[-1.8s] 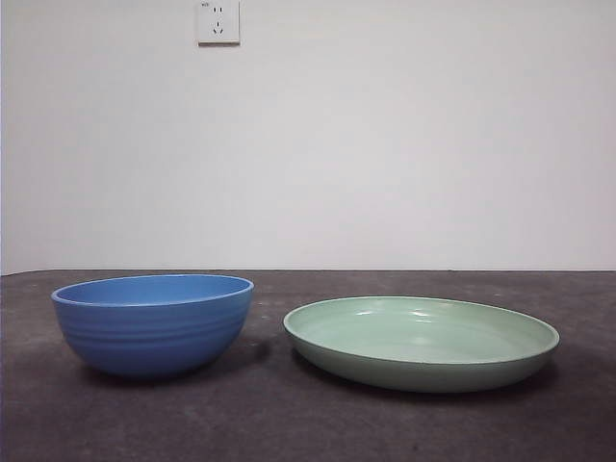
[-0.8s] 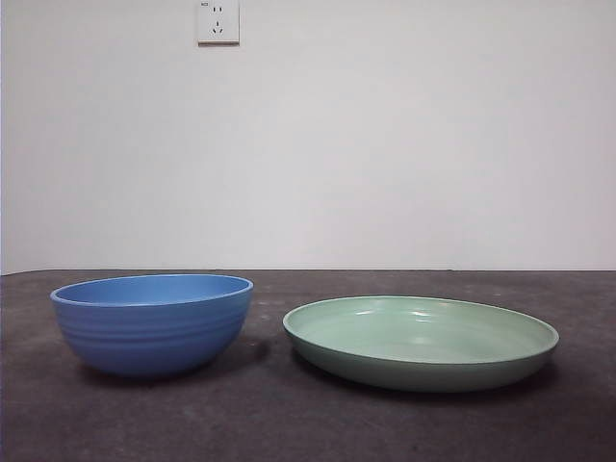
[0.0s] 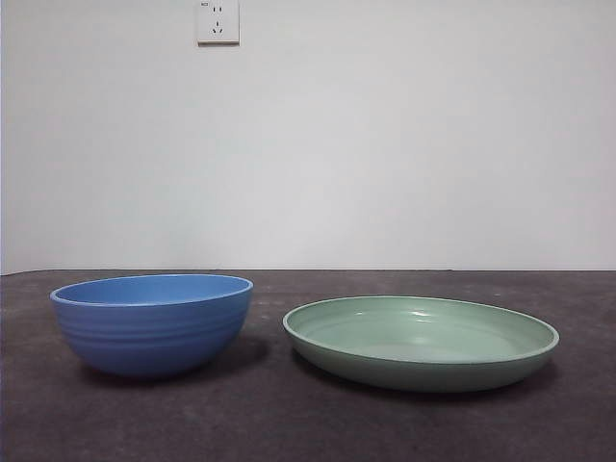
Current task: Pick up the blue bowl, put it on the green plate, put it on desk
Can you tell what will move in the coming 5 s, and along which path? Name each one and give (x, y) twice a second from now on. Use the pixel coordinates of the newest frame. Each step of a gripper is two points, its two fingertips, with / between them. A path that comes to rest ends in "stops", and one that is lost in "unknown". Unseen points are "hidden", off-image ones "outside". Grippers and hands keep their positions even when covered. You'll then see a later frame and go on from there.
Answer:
blue bowl: (152, 325) (152, 325) (152, 325) (152, 325) (152, 325) (152, 325) (152, 325) (152, 325) (152, 325) (148, 312) (208, 247)
left gripper: outside outside outside (93, 5)/(95, 2) (77, 38)/(98, 16) (34, 136)/(119, 60) (35, 253)/(132, 189) (39, 315)/(134, 260) (47, 330)/(113, 300) (57, 312)/(90, 302) (126, 246)/(140, 243)
right gripper: outside outside outside outside (556, 6)/(560, 12) (556, 6)/(560, 12) (556, 6)/(560, 12) (557, 7)/(561, 12) (560, 11)/(564, 17) (577, 11)/(581, 17) (596, 7)/(601, 13)

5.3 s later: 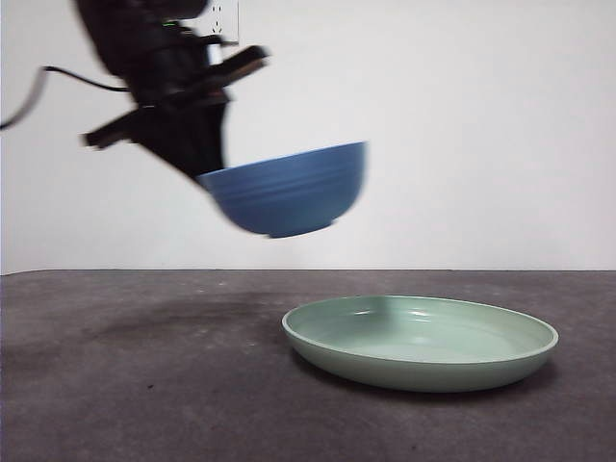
blue bowl: (284, 191) (398, 299) (420, 307) (419, 312) stops
left gripper: (209, 191)/(220, 187) (316, 285)/(327, 282) (335, 292)/(347, 290) (302, 286)/(398, 272) (272, 158)/(364, 131) (209, 69)/(304, 14) (42, 84)/(122, 13) (28, 69)/(92, 0) (52, 55)/(108, 0) (59, 50)/(113, 0) (60, 50)/(114, 0)
right gripper: outside outside outside outside outside outside outside outside outside (543, 193)/(614, 218) (521, 253)/(609, 278)

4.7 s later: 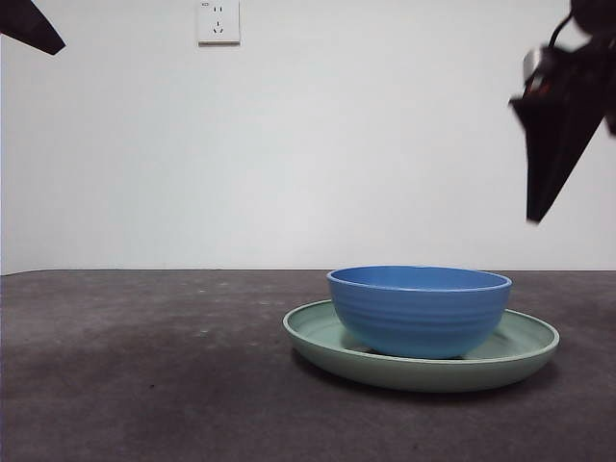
blue bowl: (419, 312) (419, 312) (419, 312) (419, 312) (419, 312) (425, 311) (407, 295) (341, 282) (256, 301) (245, 316) (252, 319)
green plate: (421, 344) (421, 344) (421, 344) (421, 344) (421, 344) (422, 345) (412, 330) (343, 317) (254, 339) (237, 354) (243, 355)
left gripper: (60, 50)/(114, 0) (60, 50)/(114, 0) (60, 50)/(114, 0) (76, 36)/(123, 0) (76, 36)/(123, 0) (76, 36)/(123, 0) (72, 35)/(119, 0) outside outside outside outside
right gripper: (532, 222)/(614, 248) (515, 271)/(604, 296) (511, 275)/(586, 295) (511, 307)/(567, 321) (500, 319)/(540, 329) (499, 337)/(521, 335) (488, 310)/(506, 307) (429, 295)/(445, 292) (359, 312)/(376, 308) (340, 327)/(382, 338) (354, 297)/(409, 306)

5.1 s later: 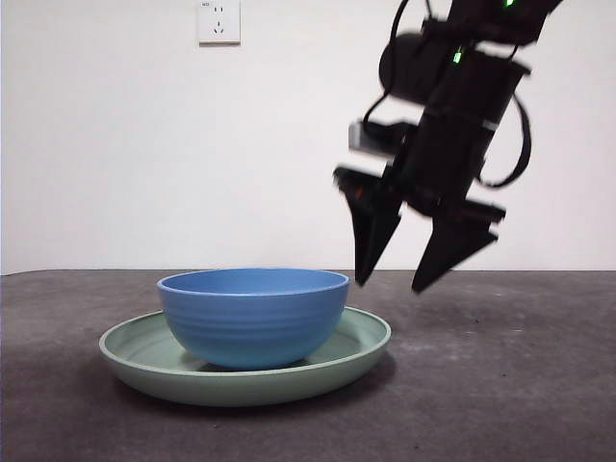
right gripper: (360, 285)/(416, 292) (389, 157)/(475, 177) (597, 24)/(614, 43) outside outside outside outside outside outside outside outside

